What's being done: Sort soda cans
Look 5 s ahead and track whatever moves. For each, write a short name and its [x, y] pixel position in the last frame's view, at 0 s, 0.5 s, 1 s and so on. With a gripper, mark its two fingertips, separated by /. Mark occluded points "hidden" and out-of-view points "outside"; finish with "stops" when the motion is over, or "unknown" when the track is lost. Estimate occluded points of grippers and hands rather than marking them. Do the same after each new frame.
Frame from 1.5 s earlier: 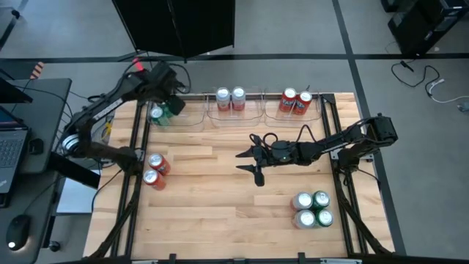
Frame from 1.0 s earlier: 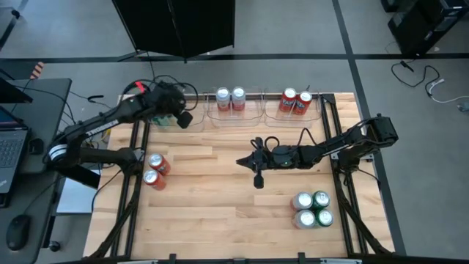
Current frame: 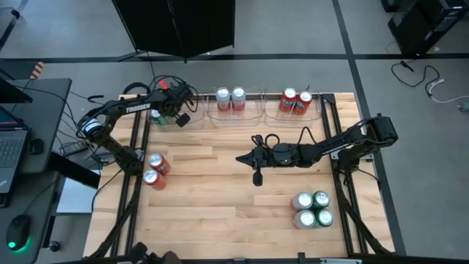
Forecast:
silver soda can: [301, 202] [301, 202] [301, 202] [301, 202] [301, 202] hidden [301, 202] [301, 202] [283, 182] [256, 150] [231, 119]
robot's left gripper: [172, 108]/[172, 108] [168, 108]/[168, 108] [187, 107]/[187, 107] [211, 128]/[211, 128] [218, 148]/[218, 148] [221, 158]/[221, 158] [220, 159]/[220, 159] [220, 160]/[220, 160] [220, 158]/[220, 158] [218, 152]/[218, 152] [214, 150]/[214, 150]
robot's right gripper: [236, 159]/[236, 159] [236, 160]/[236, 160] [236, 162]/[236, 161] [242, 171]/[242, 168] [269, 188]/[271, 179] [294, 199]/[300, 186] [299, 205]/[308, 190] [301, 208]/[309, 192] [292, 197]/[298, 185] [259, 153]/[264, 140] [231, 120]/[236, 107]

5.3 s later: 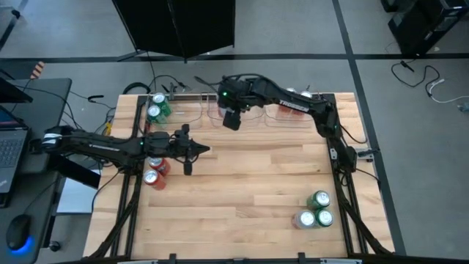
silver soda can: [226, 109] [237, 105] hidden hidden hidden hidden [239, 111] stops
robot's right gripper: [229, 114]/[234, 102] [239, 107]/[245, 97] [236, 117]/[242, 107] [234, 117]/[241, 107] [235, 117]/[244, 103] [243, 115]/[255, 104] [243, 137]/[250, 121] [255, 190]/[257, 180] [287, 224]/[291, 209] [299, 232]/[303, 210] [312, 229]/[313, 210]

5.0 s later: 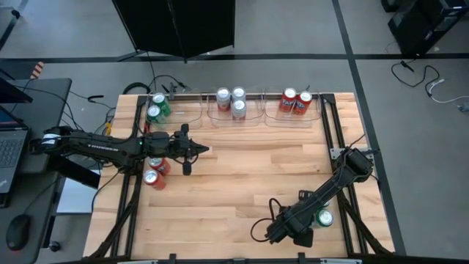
silver soda can: [304, 219] hidden hidden hidden [216, 118] [218, 114] [239, 139] [251, 149] [254, 152] [254, 153] [250, 154]
robot's right gripper: [312, 229]/[313, 210] [290, 209]/[291, 195] [259, 161]/[261, 148] [244, 146]/[246, 134] [230, 126]/[234, 113] [230, 121]/[234, 109] [250, 146]/[254, 134] [260, 157]/[265, 146] [264, 161]/[269, 151] [260, 163]/[266, 149] [254, 163]/[259, 150]

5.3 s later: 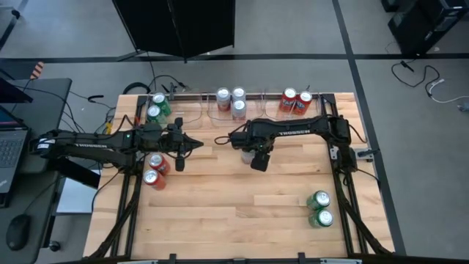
silver soda can: [248, 155] [247, 154] [246, 152] [235, 148] [224, 146] [221, 146] [221, 146] [221, 147] [221, 147] [221, 147] [222, 139]
robot's left gripper: [203, 144]/[204, 144] [203, 144]/[203, 144] [202, 145]/[202, 145] [210, 144]/[210, 144] [210, 138]/[210, 138] [212, 135]/[212, 136] [216, 138]/[218, 146] [217, 131]/[222, 144] [217, 134]/[222, 146] stops
robot's right gripper: [266, 157]/[268, 149] [268, 159]/[268, 159] [258, 159]/[258, 159] [243, 154]/[243, 154] [228, 151]/[228, 151] [242, 152]/[242, 152] [257, 153]/[257, 153] [257, 156]/[257, 156] stops

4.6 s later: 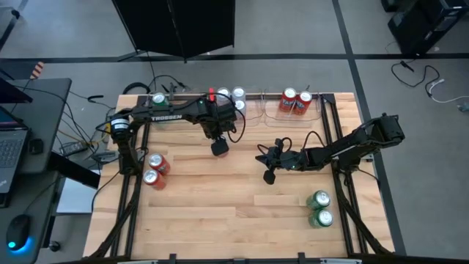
silver soda can: [221, 147] [222, 137] [223, 127] [224, 117] [224, 113] stops
robot's left gripper: [218, 136]/[221, 147] [218, 137]/[221, 147] [220, 125]/[223, 135] [220, 104]/[225, 113] [218, 95]/[224, 103] [218, 100]/[224, 108] [218, 103]/[224, 111] [219, 102]/[225, 111] [219, 104]/[226, 113] [219, 98]/[222, 104] [212, 116]/[212, 117]

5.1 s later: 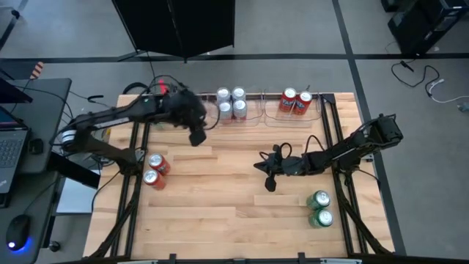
red soda can: [159, 164] [159, 164] [159, 164] [159, 164] [159, 164] [159, 164] [159, 164] [159, 164] [159, 164] hidden [199, 160]
robot's left gripper: [207, 123]/[207, 123] [176, 145]/[176, 145] [163, 154]/[163, 154] [163, 165]/[165, 167] [164, 168]/[175, 175] [154, 163]/[166, 171] [153, 158]/[165, 167] [149, 154]/[162, 163] [149, 158]/[161, 168] [155, 158]/[166, 168] [181, 155]/[188, 164]
robot's right gripper: [254, 165]/[254, 165] [247, 164]/[247, 164] stops

